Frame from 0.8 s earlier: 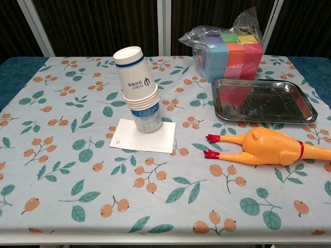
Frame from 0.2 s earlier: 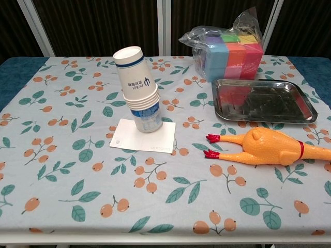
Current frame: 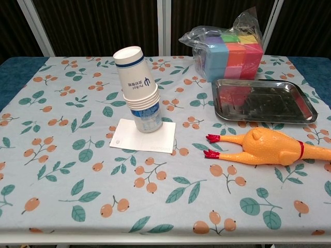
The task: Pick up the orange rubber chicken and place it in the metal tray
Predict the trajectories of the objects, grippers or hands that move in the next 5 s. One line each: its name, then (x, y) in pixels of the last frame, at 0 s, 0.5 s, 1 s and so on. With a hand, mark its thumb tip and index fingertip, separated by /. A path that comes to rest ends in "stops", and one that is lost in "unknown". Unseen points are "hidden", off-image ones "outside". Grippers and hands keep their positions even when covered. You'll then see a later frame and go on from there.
orange rubber chicken: (275, 148) (275, 148) (274, 146) (268, 122) (206, 57) (119, 32) (61, 20) (48, 24) (45, 26) (43, 27) (42, 25)
left robot hand: outside outside outside outside outside (0, 44)/(25, 9) (0, 36)/(27, 8) (0, 34)/(25, 9) (15, 38)/(25, 15) (28, 44)/(27, 21) (33, 43)/(28, 20)
right robot hand: outside (327, 161)/(312, 130) (303, 157)/(299, 141) (306, 123)/(299, 107) (256, 46)/(262, 26) (175, 7)/(181, 2) outside outside (83, 0)/(78, 0) (80, 0)/(76, 0) (79, 2)/(77, 0)

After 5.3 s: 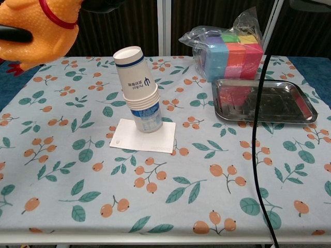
orange rubber chicken: (41, 22) (42, 25) (47, 25) (81, 17) (132, 3) (231, 3) (267, 60) (260, 81) (252, 87) (242, 89) (242, 89)
left robot hand: (31, 36)/(27, 17) (31, 45)/(27, 21) (36, 44)/(29, 21) (25, 41)/(29, 16) (4, 39)/(27, 9) outside outside outside outside outside outside
right robot hand: (82, 5)/(80, 0) (83, 2)/(80, 0) (86, 10)/(86, 0) outside outside (296, 6)/(303, 0) (298, 67)/(299, 53) (283, 89)/(281, 75) (280, 99)/(274, 73) (288, 100)/(283, 56) outside

